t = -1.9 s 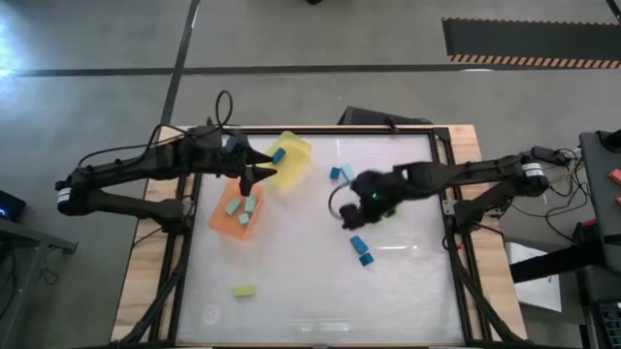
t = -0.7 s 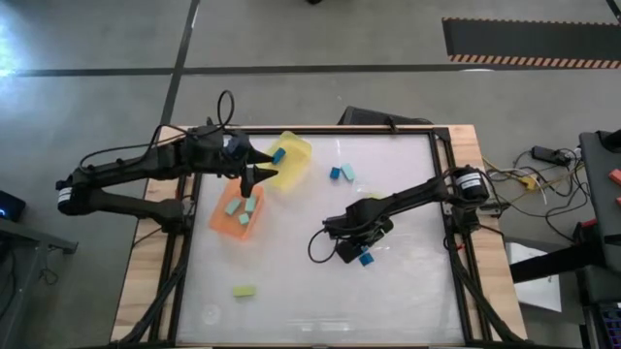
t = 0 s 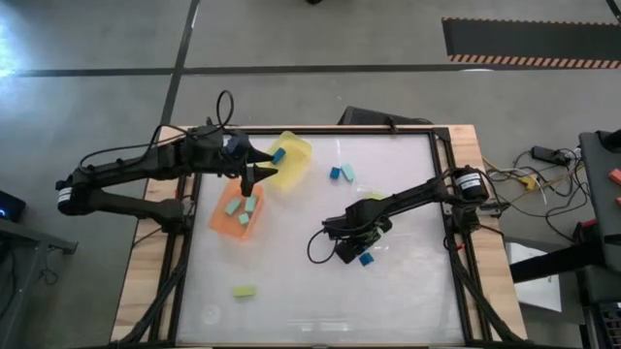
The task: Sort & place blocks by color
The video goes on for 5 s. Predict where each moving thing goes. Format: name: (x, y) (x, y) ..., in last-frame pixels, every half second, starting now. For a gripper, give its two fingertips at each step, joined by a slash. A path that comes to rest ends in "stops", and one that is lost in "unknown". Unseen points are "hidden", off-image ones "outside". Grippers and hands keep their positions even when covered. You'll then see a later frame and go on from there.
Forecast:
long blue block: hidden hidden (331, 197) (319, 177) (315, 173) (311, 169) (303, 167) (294, 165) (284, 162) stops
robot's left gripper: (274, 159)/(277, 170) (275, 158)/(278, 169) (281, 145)/(281, 156) (282, 143)/(280, 153) (302, 163)/(298, 173) (318, 160)/(313, 168) (317, 161)/(315, 166) (315, 158)/(314, 162) (288, 154)/(293, 156) stops
robot's right gripper: (359, 250)/(364, 246) (348, 244)/(352, 240) (334, 205)/(337, 202) (322, 186)/(323, 181) (314, 178)/(315, 172) (314, 178)/(315, 172) (314, 179)/(315, 172) (327, 177)/(330, 167) (338, 173)/(341, 163) stops

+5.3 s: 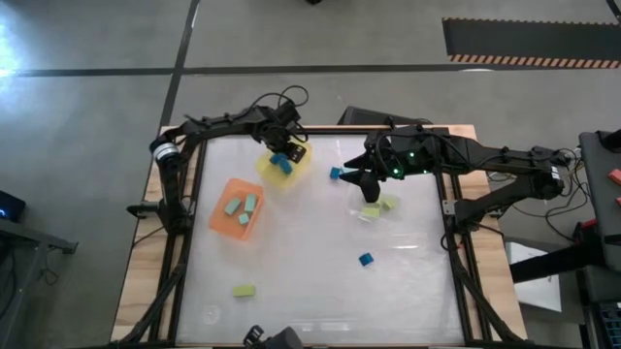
robot's left gripper: (285, 153)/(292, 157) (288, 147)/(294, 151) (286, 143)/(291, 150) (279, 145)/(283, 152) (278, 150)/(281, 156) (277, 147)/(281, 154) (277, 145)/(281, 152) (277, 145)/(281, 152) (277, 144)/(281, 151) stops
robot's right gripper: (340, 176)/(344, 166) (341, 178)/(346, 169) (336, 168)/(343, 162) (334, 163)/(342, 155) (329, 162)/(336, 154) (333, 175)/(339, 163) (333, 177)/(339, 164) (333, 182)/(339, 169) (334, 180)/(338, 171) (326, 170)/(330, 163) (307, 153)/(312, 146)

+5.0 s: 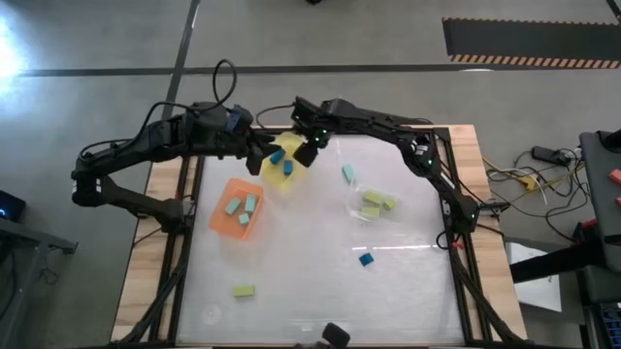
robot's left gripper: (275, 139)/(280, 146) (276, 135)/(281, 142) (275, 135)/(280, 142) (276, 135)/(280, 142) (268, 177)/(271, 184) (243, 236)/(245, 246) (239, 284)/(239, 295) (240, 288)/(239, 300) (241, 283)/(239, 298) stops
robot's right gripper: (307, 153)/(312, 146) (291, 149)/(296, 142) (291, 150)/(296, 144) (290, 152)/(298, 143) (308, 159)/(315, 150) (314, 152)/(320, 142) (318, 152)/(325, 140) (315, 160)/(322, 148) (315, 163)/(322, 151) (315, 163)/(322, 151) (319, 168)/(326, 156)

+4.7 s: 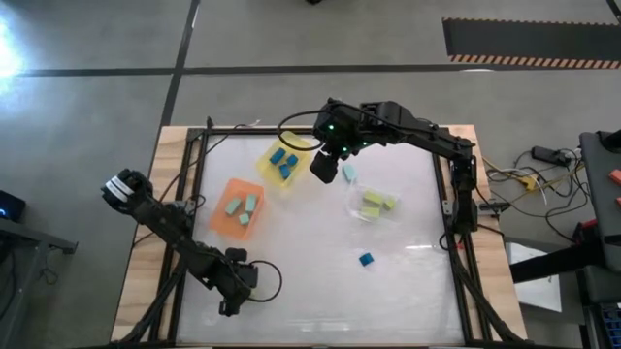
lime green block: hidden (242, 284) (253, 233) (267, 190) (274, 176) (276, 174) (292, 175) hidden hidden hidden (362, 192)
robot's left gripper: (244, 285)/(242, 297) (241, 286)/(240, 294) (251, 242)/(251, 249) (269, 179)/(270, 187) (278, 174)/(278, 182) (277, 173)/(277, 181) (275, 169)/(277, 188) (274, 175)/(277, 193) stops
robot's right gripper: (316, 163)/(323, 152) (321, 169)/(327, 156) (307, 167)/(311, 151) (278, 173)/(280, 157) (270, 178)/(271, 162) (270, 176)/(270, 167) (280, 177)/(281, 170) (329, 185)/(330, 178) (341, 195)/(343, 188) (347, 190)/(352, 186) (355, 185)/(362, 185)

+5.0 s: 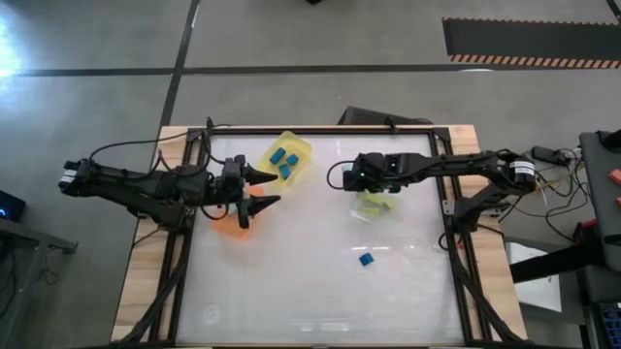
robot's left gripper: (278, 178)/(280, 195) (279, 179)/(282, 197) (279, 179)/(283, 196) (279, 177)/(283, 194) (278, 175)/(283, 192) (276, 170)/(282, 186) (276, 169)/(282, 185) (275, 167)/(282, 182) (274, 166)/(281, 181) stops
robot's right gripper: (355, 185)/(362, 185) (355, 184)/(363, 185) (353, 184)/(363, 185) (354, 181)/(361, 181) (355, 162)/(355, 162) (354, 138)/(354, 138) (347, 148)/(350, 147) (344, 163)/(355, 157) (341, 170)/(353, 163) (341, 172)/(350, 167) (343, 172)/(348, 169)

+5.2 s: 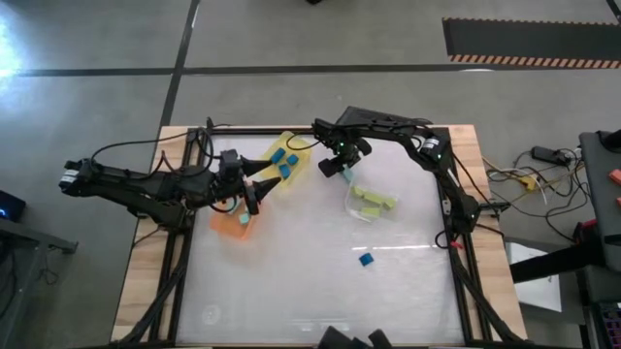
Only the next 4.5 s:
light teal block: (347, 174) (345, 151) (343, 127) hidden (311, 152) (305, 163) (300, 171) (300, 177) (298, 189) (281, 207)
robot's left gripper: (272, 163)/(280, 177) (273, 161)/(280, 175) (273, 158)/(280, 172) (271, 150)/(277, 164) (275, 153)/(281, 169) (287, 170)/(291, 183) (303, 170)/(306, 183) (307, 175)/(308, 181) (304, 191)/(307, 196) (272, 210)/(276, 214)
robot's right gripper: (342, 171)/(348, 168) (340, 150)/(345, 146) (335, 122)/(341, 118) (322, 130)/(326, 124) (303, 155)/(305, 150) (298, 165)/(299, 159) (298, 168)/(298, 162) (298, 172)/(298, 166) (301, 170)/(302, 158) (321, 166)/(323, 154)

